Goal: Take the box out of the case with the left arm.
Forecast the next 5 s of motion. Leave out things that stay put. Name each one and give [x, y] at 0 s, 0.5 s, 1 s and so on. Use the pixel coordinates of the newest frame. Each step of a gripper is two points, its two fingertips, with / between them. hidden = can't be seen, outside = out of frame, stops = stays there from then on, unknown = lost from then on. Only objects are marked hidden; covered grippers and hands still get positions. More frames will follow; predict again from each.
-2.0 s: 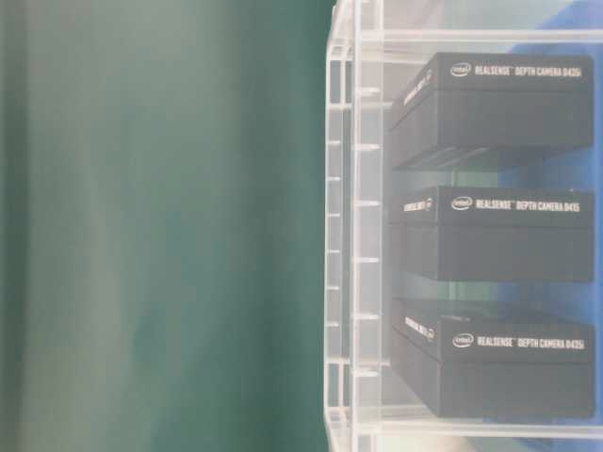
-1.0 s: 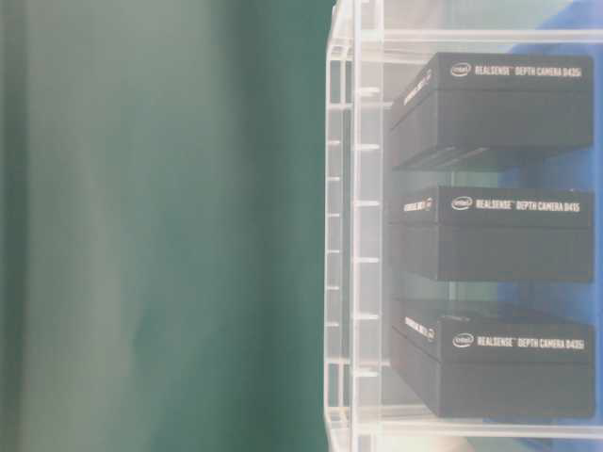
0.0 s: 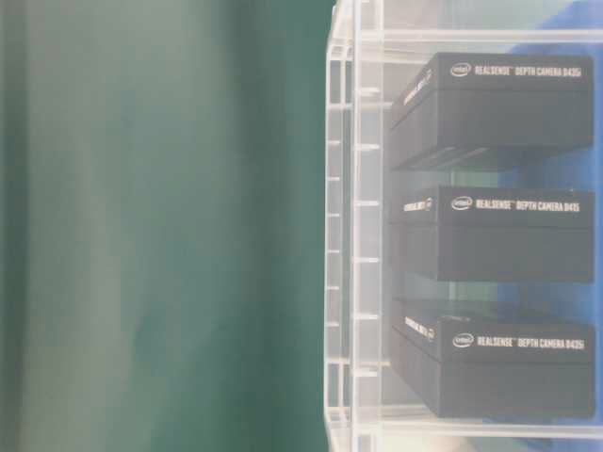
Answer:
robot's left gripper: outside outside outside outside outside outside outside outside/[196, 350] [242, 323]/[226, 214] [254, 265]/[236, 156] [256, 265]/[239, 155]

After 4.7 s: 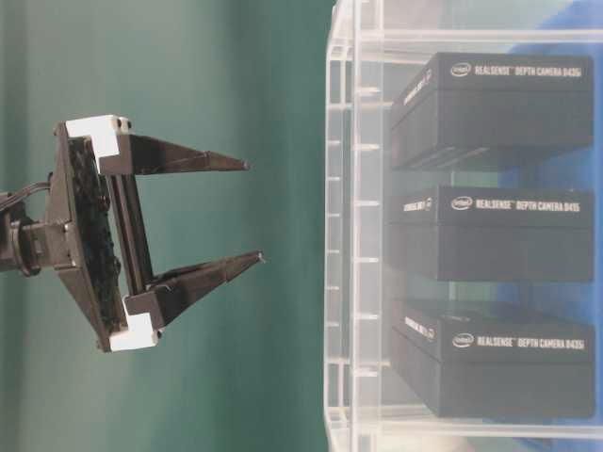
robot's left gripper: [256, 264]/[239, 155] [256, 264]/[238, 155] [256, 264]/[238, 155] [274, 263]/[260, 154] [340, 269]/[331, 160] [375, 279]/[370, 171] [393, 280]/[386, 174] [420, 286]/[414, 180] [428, 291]/[423, 185] [428, 277]/[423, 199] [428, 277]/[422, 198]

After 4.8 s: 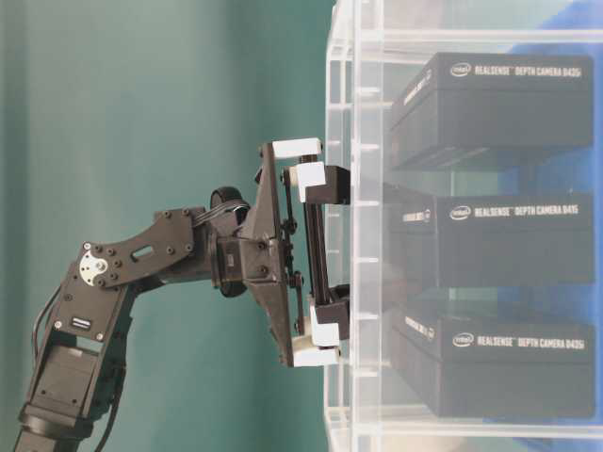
black RealSense D415 box: [491, 240] [490, 241] [389, 221] [240, 224] [200, 230] [190, 236] [190, 236] [191, 236] [192, 236] [167, 223] [124, 218]
robot's left gripper: [428, 276]/[422, 198] [424, 281]/[420, 203] [328, 264]/[320, 184] [193, 266]/[180, 186] [158, 281]/[145, 200] [158, 281]/[145, 200] [158, 281]/[145, 200] [158, 281]/[145, 201] [158, 281]/[145, 201] [136, 271]/[118, 174] [80, 294]/[53, 156]

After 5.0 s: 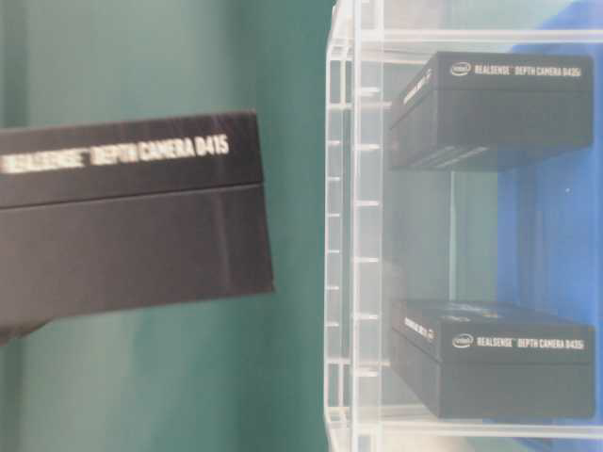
black RealSense D415 box: [122, 218] [118, 240] [241, 283] [455, 308] [564, 313] [579, 304] [579, 286] stops
robot's left gripper: [78, 295]/[49, 155] [18, 354]/outside [151, 360]/[132, 181] [459, 402]/[449, 237] outside outside outside [523, 392]/[501, 170] [265, 359]/[229, 141] [223, 376]/[189, 164] outside

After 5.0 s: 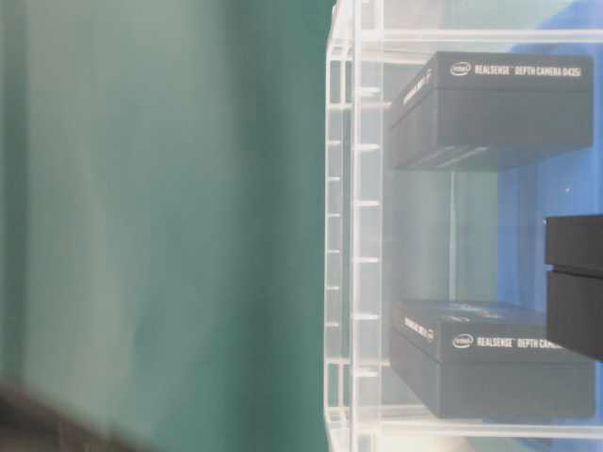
robot's left gripper: outside/[167, 450] outside outside outside outside outside outside/[212, 450] [245, 405]/[235, 295] [251, 387]/[242, 276] stops

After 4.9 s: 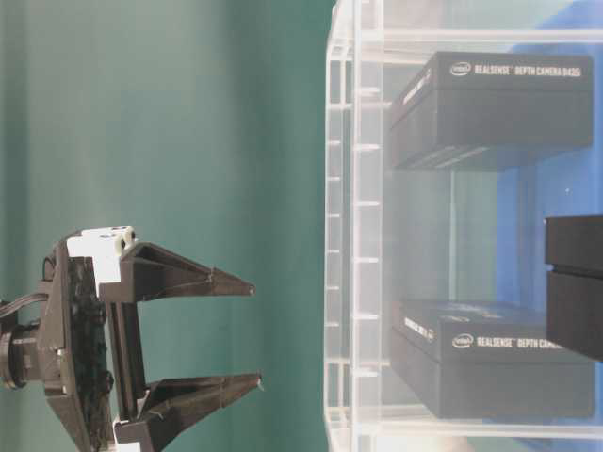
black RealSense D435i box: [491, 359] [491, 359] [491, 359] [491, 359] [491, 362] [490, 357] [490, 357] [490, 358] [489, 360] [454, 358] [268, 373]
robot's left gripper: [253, 389]/[245, 278] [264, 397]/[260, 286] [331, 403]/[329, 294] [370, 403]/[364, 296] [397, 394]/[392, 288] [412, 397]/[407, 292] [426, 397]/[423, 292] [427, 380]/[423, 302] [424, 384]/[419, 306] [383, 383]/[376, 304] [220, 404]/[205, 324]

